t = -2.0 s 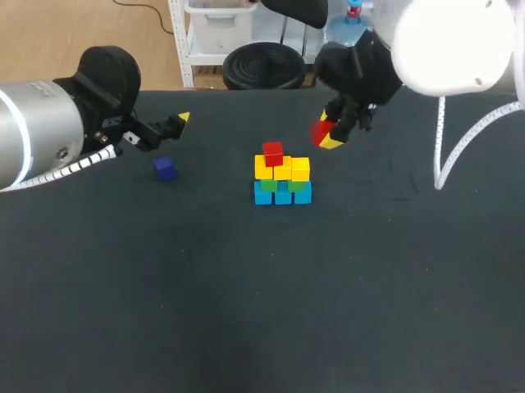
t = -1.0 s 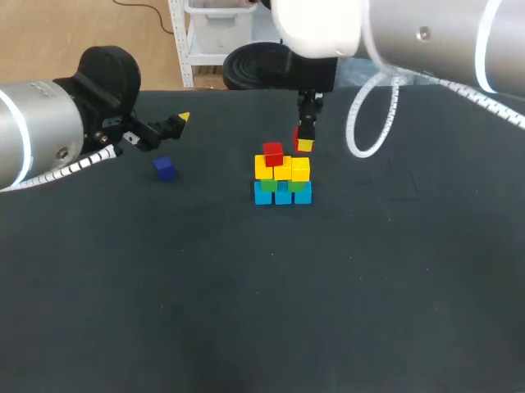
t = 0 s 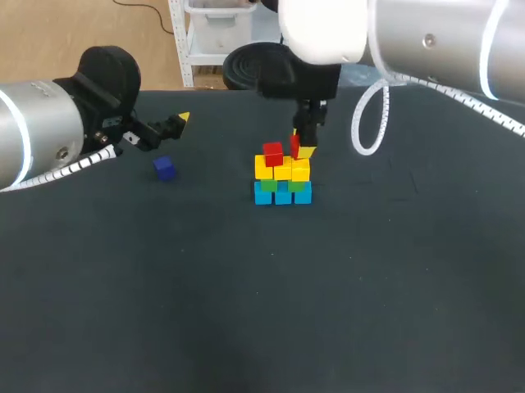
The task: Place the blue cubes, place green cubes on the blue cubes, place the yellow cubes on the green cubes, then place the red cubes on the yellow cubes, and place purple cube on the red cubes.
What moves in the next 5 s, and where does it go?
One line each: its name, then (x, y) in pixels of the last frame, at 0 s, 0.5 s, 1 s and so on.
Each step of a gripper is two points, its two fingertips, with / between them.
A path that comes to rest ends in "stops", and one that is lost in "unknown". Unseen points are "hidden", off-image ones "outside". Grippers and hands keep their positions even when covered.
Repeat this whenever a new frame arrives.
red cube: (300, 147) (298, 150) (295, 152) (293, 154) stops
robot's right gripper: (303, 156)/(300, 146) (300, 156)/(297, 145) (297, 161)/(293, 151) (295, 162)/(292, 152) (296, 163)/(292, 153) (294, 163)/(290, 153) (294, 166)/(290, 153) (294, 172)/(284, 144) (284, 163)/(279, 149) (287, 163)/(282, 152) (289, 165)/(284, 153)

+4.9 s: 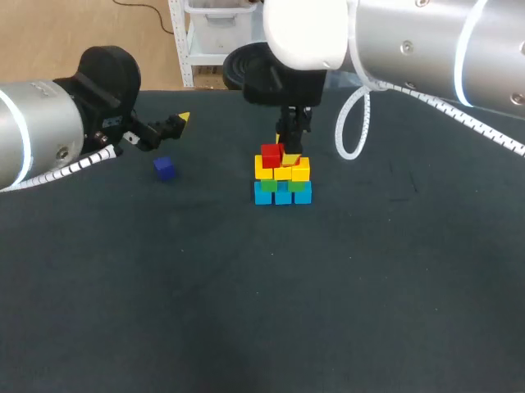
robot's right gripper: (287, 164)/(282, 152) (290, 164)/(287, 154) (291, 164)/(288, 154) (292, 166)/(290, 155) (295, 166)/(293, 155) (293, 163)/(291, 152) (292, 165)/(290, 152) (288, 170)/(281, 139) (279, 170)/(271, 142) (276, 161)/(272, 149) (276, 160)/(273, 150)

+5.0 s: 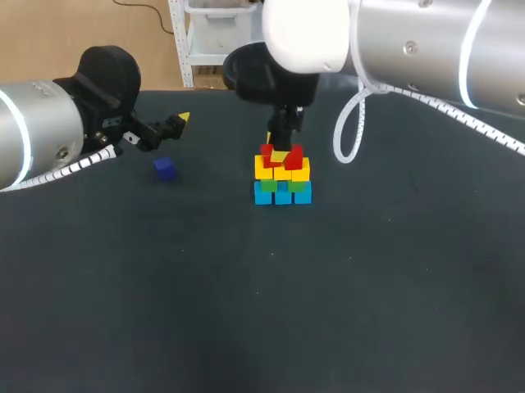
robot's right gripper: (276, 160)/(273, 150) (276, 162)/(274, 151) (274, 163)/(272, 152) (276, 162)/(274, 151) (277, 162)/(275, 151) (278, 163)/(275, 152) (279, 168)/(275, 145) (271, 170)/(265, 138) (267, 162)/(263, 143) (266, 161)/(262, 143) (265, 162)/(257, 130)

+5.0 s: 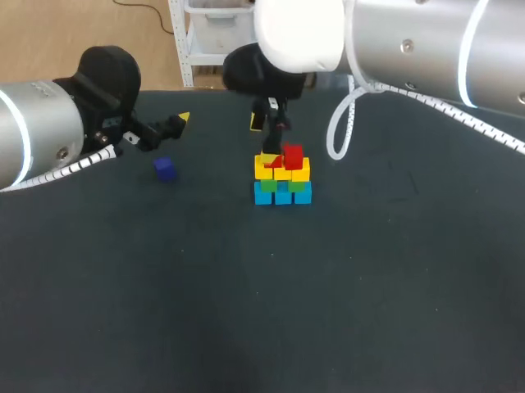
robot's left gripper: (137, 85)/(182, 118) (137, 85)/(182, 118) (137, 85)/(182, 118) (137, 85)/(182, 118) (137, 85)/(182, 118) (137, 85)/(182, 118) (132, 90)/(176, 123) (134, 93)/(168, 134) (158, 148)/(176, 183) (161, 147)/(169, 177) (157, 145)/(166, 171)
robot's right gripper: (265, 162)/(257, 130) (283, 140)/(278, 107) (311, 136)/(306, 100) (299, 131)/(300, 93) (328, 126)/(339, 90) (335, 136)/(353, 102) stops

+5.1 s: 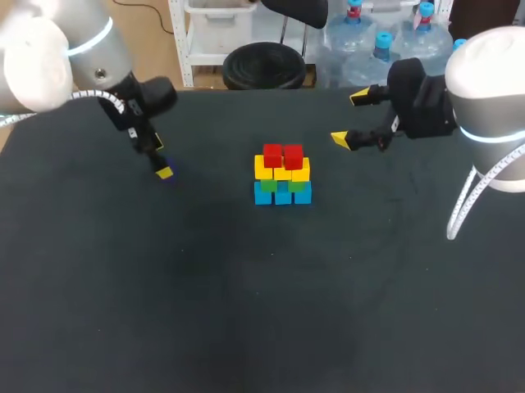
purple cube: (165, 169) (164, 167) (166, 160) (190, 139) (219, 115) (258, 127) (281, 144) (291, 143) (287, 144) (283, 143) (281, 145)
robot's left gripper: (158, 148)/(167, 174) (154, 152)/(162, 178) (161, 157)/(164, 168) (180, 140)/(181, 149) (214, 114)/(218, 123) (253, 126)/(255, 139) (276, 142)/(277, 156) (284, 143)/(284, 155) (279, 140)/(280, 153) (277, 141)/(278, 154) (276, 141)/(277, 156)

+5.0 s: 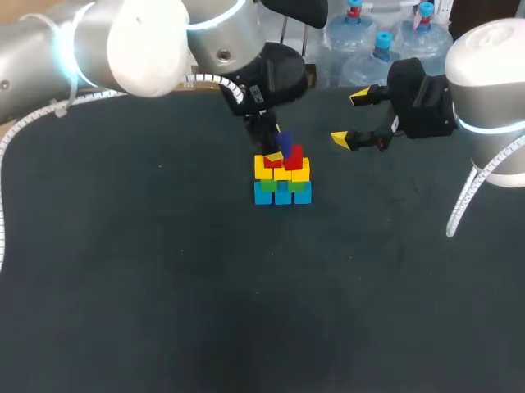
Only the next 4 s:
robot's left gripper: (276, 141)/(277, 156) (277, 127)/(279, 163) (281, 131)/(282, 162) (279, 133)/(281, 168) (284, 135)/(285, 168) (284, 142)/(285, 158) (285, 136)/(286, 164) (291, 97)/(297, 133) (256, 72)/(270, 112)

